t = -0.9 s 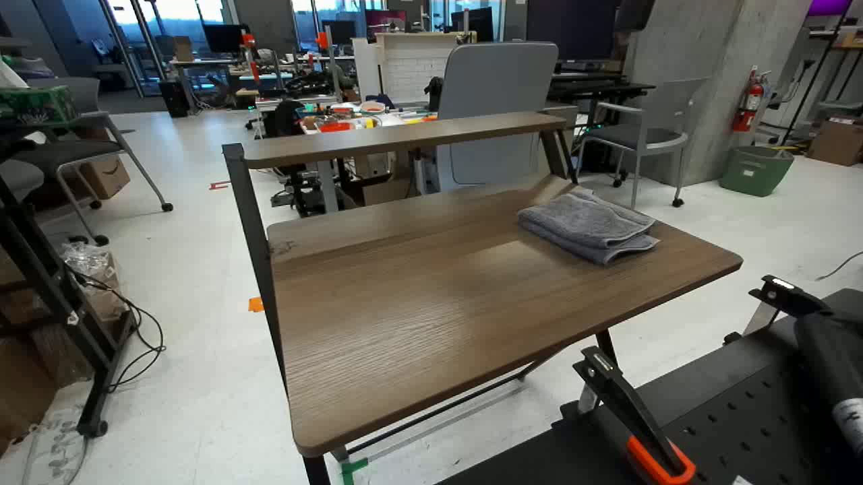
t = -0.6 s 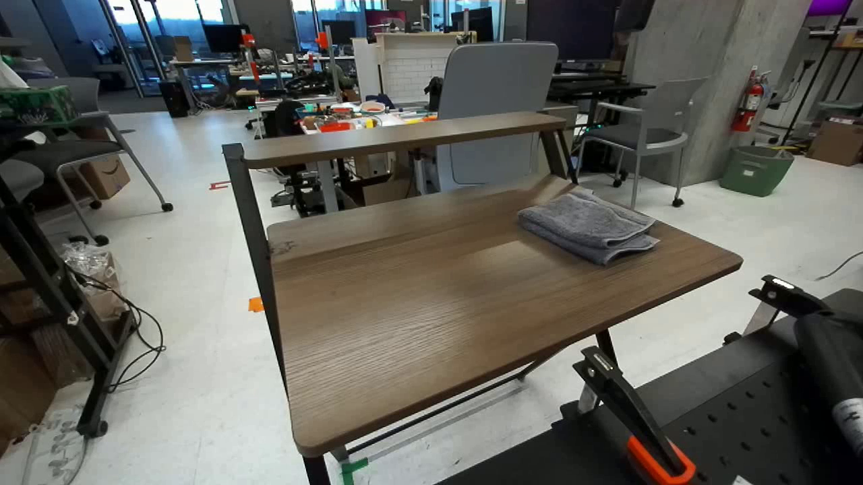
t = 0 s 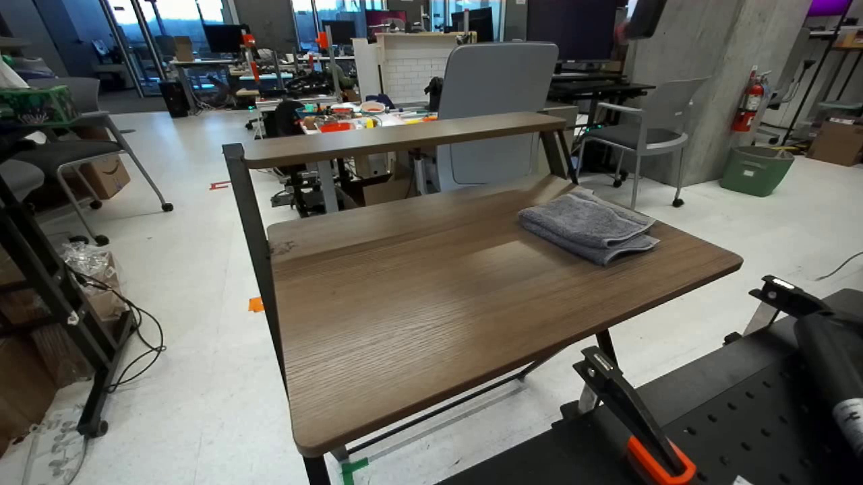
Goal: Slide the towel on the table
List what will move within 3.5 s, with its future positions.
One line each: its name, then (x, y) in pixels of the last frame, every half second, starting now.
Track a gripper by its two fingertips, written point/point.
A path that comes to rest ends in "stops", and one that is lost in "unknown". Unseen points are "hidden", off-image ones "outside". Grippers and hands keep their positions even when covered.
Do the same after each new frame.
folded gray towel: (587, 225) (587, 225) (587, 225) (587, 225) (587, 225) (575, 226) (529, 236) (465, 252)
gripper: (637, 35)/outside (648, 108)/(566, 97) (654, 162)/(585, 155) (662, 179)/(599, 172) (642, 202)/(586, 192) (614, 230)/(562, 219) (566, 237)/(515, 227) (495, 257)/(442, 250)

